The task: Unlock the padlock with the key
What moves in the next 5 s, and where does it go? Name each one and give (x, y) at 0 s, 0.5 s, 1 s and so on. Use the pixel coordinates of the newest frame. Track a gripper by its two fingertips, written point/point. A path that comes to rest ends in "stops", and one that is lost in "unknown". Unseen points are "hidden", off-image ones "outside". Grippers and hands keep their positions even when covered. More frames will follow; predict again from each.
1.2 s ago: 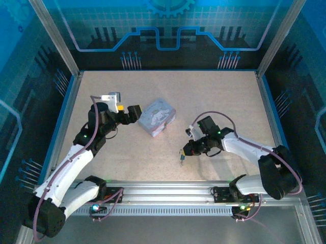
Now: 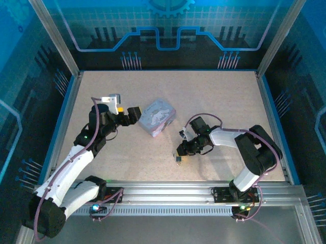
robot's left gripper: (123, 108)/(139, 108) (122, 109)/(138, 108) (120, 109)/(136, 109) (112, 108)/(130, 107) (109, 108)/(128, 106) (109, 108)/(127, 106) (110, 108)/(128, 106) (111, 108)/(129, 106) (107, 105)/(126, 104) (103, 111)/(122, 110) (111, 112)/(128, 114)
robot's right gripper: (177, 155)/(179, 155) (177, 151)/(183, 150) (183, 143)/(198, 138) (200, 132)/(218, 127) (211, 126)/(230, 122) (213, 125)/(231, 123) (209, 119)/(226, 117) (212, 116)/(229, 114) (211, 113)/(229, 111) stops

